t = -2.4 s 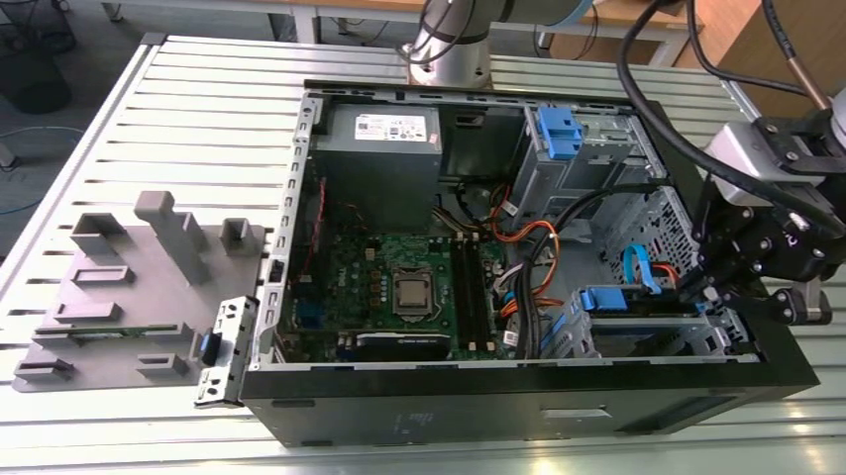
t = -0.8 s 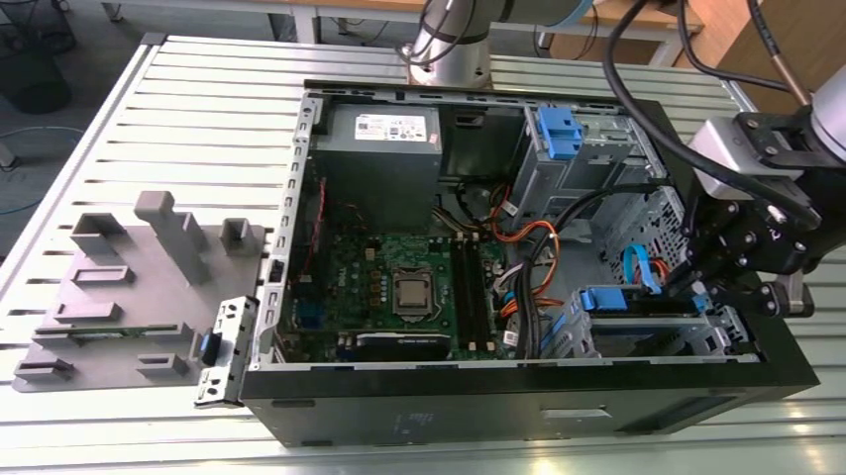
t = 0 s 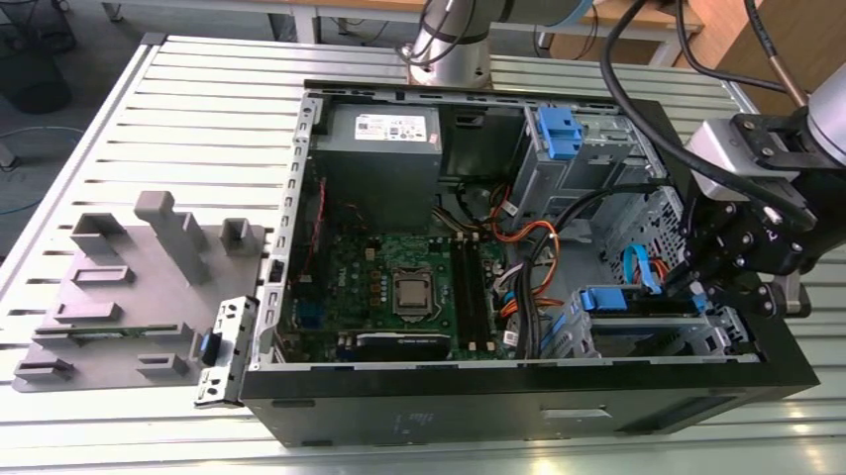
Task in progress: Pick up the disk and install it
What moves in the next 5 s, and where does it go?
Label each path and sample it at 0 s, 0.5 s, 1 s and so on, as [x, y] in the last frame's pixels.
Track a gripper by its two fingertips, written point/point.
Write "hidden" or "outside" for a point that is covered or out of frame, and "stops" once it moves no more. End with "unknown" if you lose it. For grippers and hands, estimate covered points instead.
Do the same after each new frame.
black robot gripper: [662, 284]/[668, 294] [661, 284]/[667, 295] [660, 285]/[666, 295] [660, 285]/[665, 296] [658, 285]/[665, 296] [658, 285]/[664, 296] [657, 282]/[664, 296] [661, 278]/[669, 295] [667, 274]/[676, 292] stops

